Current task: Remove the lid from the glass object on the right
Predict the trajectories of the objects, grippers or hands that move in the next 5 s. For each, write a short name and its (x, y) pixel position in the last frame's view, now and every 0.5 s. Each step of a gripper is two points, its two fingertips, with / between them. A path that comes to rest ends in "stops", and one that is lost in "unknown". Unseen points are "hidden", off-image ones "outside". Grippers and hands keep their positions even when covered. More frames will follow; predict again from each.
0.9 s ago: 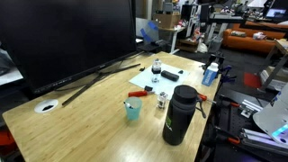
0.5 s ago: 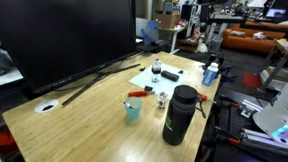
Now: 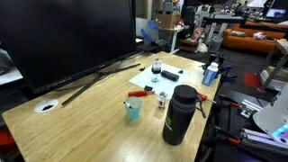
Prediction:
gripper: (189, 33)/(187, 35) (162, 44)/(157, 48) (161, 43)/(155, 48) (164, 47)/(156, 52) (163, 54)/(155, 59) (162, 54)/(153, 58) (163, 55)/(154, 59) (162, 57)/(154, 60) (158, 59)/(155, 60) (157, 59)/(156, 60) (157, 57)/(155, 57)

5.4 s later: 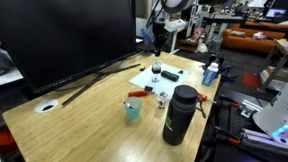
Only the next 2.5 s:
small glass lid: (158, 55) (167, 67) (174, 79) (177, 85) (177, 83) (177, 82)
gripper: (158, 54)/(157, 55) (166, 66)/(166, 67) (175, 78)/(175, 79) (176, 87)/(177, 87) (172, 83)/(176, 85) (171, 79)/(178, 82)

